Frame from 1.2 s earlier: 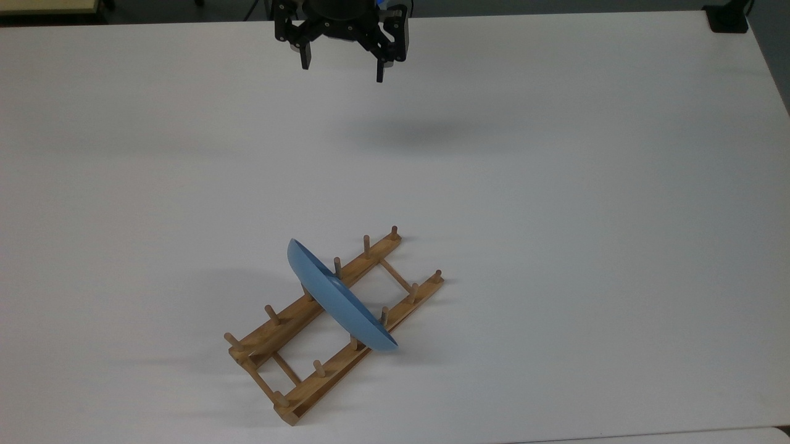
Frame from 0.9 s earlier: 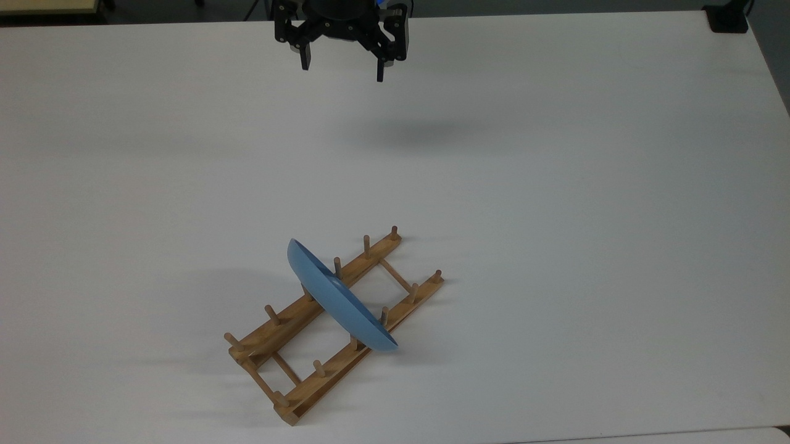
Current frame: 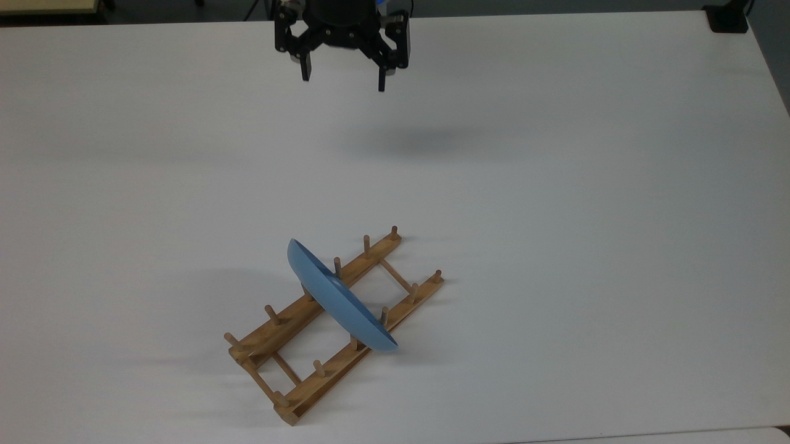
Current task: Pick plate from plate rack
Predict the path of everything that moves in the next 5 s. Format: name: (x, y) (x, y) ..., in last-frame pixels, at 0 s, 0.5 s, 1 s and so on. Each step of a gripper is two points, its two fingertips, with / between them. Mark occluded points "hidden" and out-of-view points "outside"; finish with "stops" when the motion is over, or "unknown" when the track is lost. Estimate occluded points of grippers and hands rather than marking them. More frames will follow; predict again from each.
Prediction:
blue plate: (341, 295) (341, 295) (341, 295) (341, 296) (331, 293) (312, 269) (323, 207) (330, 158) (324, 145) (318, 150) (316, 150)
gripper: (312, 80)/(380, 90) (293, 169)/(359, 178) (280, 238)/(310, 243) (276, 254)/(299, 259) (280, 255)/(285, 256) (236, 218)/(241, 220) (267, 178)/(272, 178) (265, 144)/(269, 143) (266, 156)/(270, 154) (253, 164)/(274, 157) (278, 143)/(339, 142)

